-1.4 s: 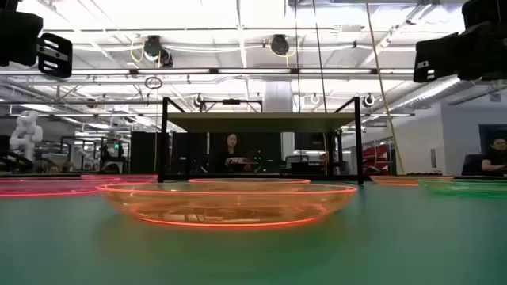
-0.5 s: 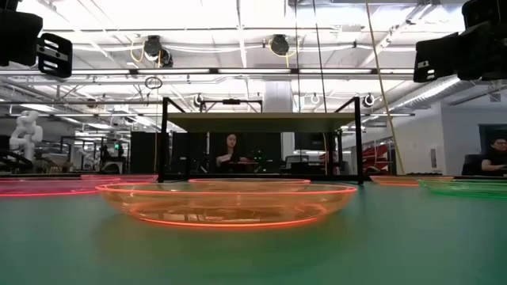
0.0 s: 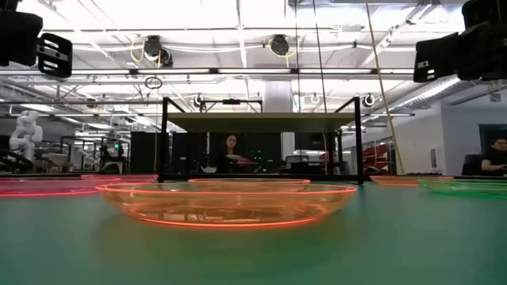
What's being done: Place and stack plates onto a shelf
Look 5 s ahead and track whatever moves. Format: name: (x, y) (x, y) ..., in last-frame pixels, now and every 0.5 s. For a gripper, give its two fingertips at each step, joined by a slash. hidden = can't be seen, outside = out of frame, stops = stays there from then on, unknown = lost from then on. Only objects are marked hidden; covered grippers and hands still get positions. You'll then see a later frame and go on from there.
robot's right gripper: (417, 43)/(417, 43) (417, 43)/(417, 43) (417, 43)/(417, 43) (416, 38)/(416, 38) outside (396, 22)/(396, 22) (379, 15)/(379, 15) (367, 91)/(366, 91) (350, 97)/(338, 101) (452, 93)/(428, 113) outside

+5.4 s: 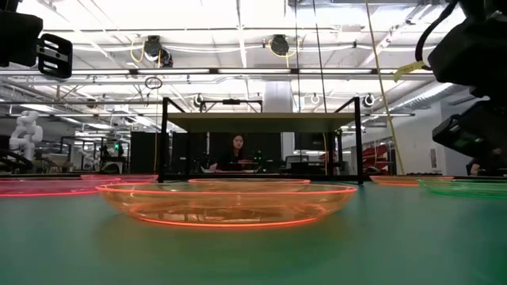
yellow-green translucent plate: hidden hidden hidden hidden (261, 33) (230, 85) (217, 107) stops
robot's left gripper: (32, 19)/(29, 18) (32, 19)/(29, 18) (32, 19)/(28, 18) (32, 19)/(29, 18) (32, 19)/(29, 18) (32, 19)/(29, 18) (32, 19)/(29, 18) (32, 19)/(29, 18) (32, 19)/(29, 18) (32, 19)/(29, 18) outside
robot's right gripper: outside outside outside (401, 67)/(401, 67) (269, 36)/(269, 36) (240, 94)/(240, 94) (241, 105)/(244, 108) (244, 56)/(247, 61) outside outside outside

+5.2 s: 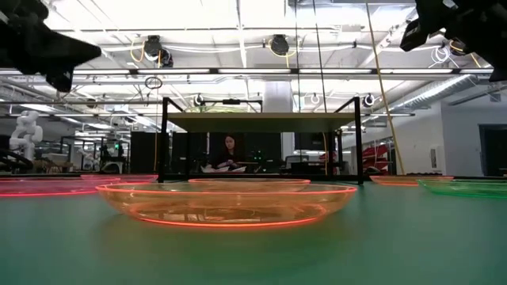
robot's left gripper: (100, 51)/(99, 50) (109, 63)/(108, 61) (103, 58)/(102, 57) (119, 68)/(118, 66) (124, 101)/(124, 100) (129, 89)/(128, 88) (197, 46)/(196, 46) (209, 145)/(209, 145) (159, 15)/(156, 14) (123, 64)/(112, 65) (170, 51)/(144, 52)

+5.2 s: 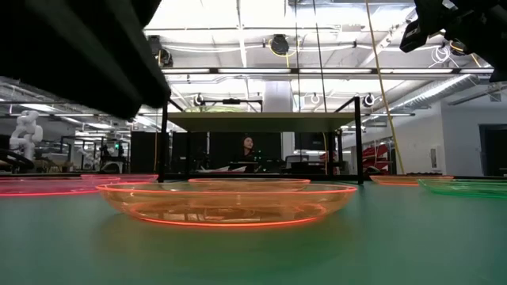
orange translucent plate: (227, 203) (230, 202) (228, 203) (232, 129) (242, 3) (233, 45) (224, 87) (217, 104) (211, 106) (214, 107) (216, 109)
robot's left gripper: (158, 101)/(129, 109) (177, 166)/(155, 182) (190, 204)/(173, 221) (206, 166)/(206, 167) outside (247, 55)/(247, 56) (231, 88)/(231, 88) (229, 102)/(229, 102) (220, 107)/(221, 107) (227, 106)/(227, 107) (225, 81)/(226, 83)

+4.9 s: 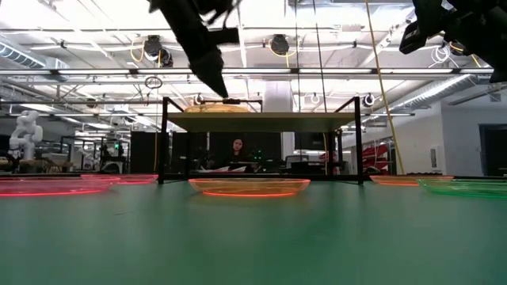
robot's left gripper: (227, 93)/(228, 95) (222, 13)/(222, 8) (212, 12)/(210, 4) outside (198, 1)/outside (199, 4)/outside (199, 6)/outside (199, 7)/outside (200, 14)/(198, 6) stops
robot's right gripper: outside outside outside outside outside (385, 19)/(378, 31) (368, 74)/(366, 81) (372, 111)/(371, 115) (383, 139)/(387, 139) (387, 146)/(390, 142) (409, 173)/(411, 167)

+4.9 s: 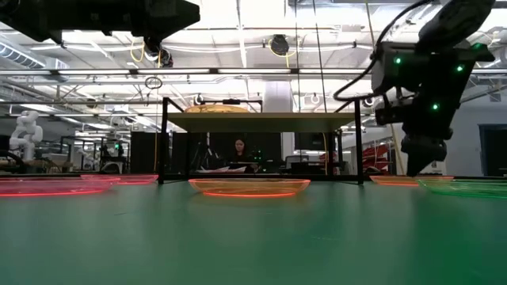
orange translucent plate: (411, 180) (411, 180) (424, 175) (366, 129) (307, 82) (263, 67) (238, 99) (230, 106) stops
robot's right gripper: (408, 171)/(410, 166) (415, 176)/(416, 173) (410, 171)/(410, 171) (382, 90)/(382, 90) (303, 16)/(303, 16) (233, 54)/(233, 54) (217, 75)/(218, 75) (230, 55)/(236, 55) (278, 35)/(283, 38) (279, 89)/(279, 89) (265, 104)/(265, 104)

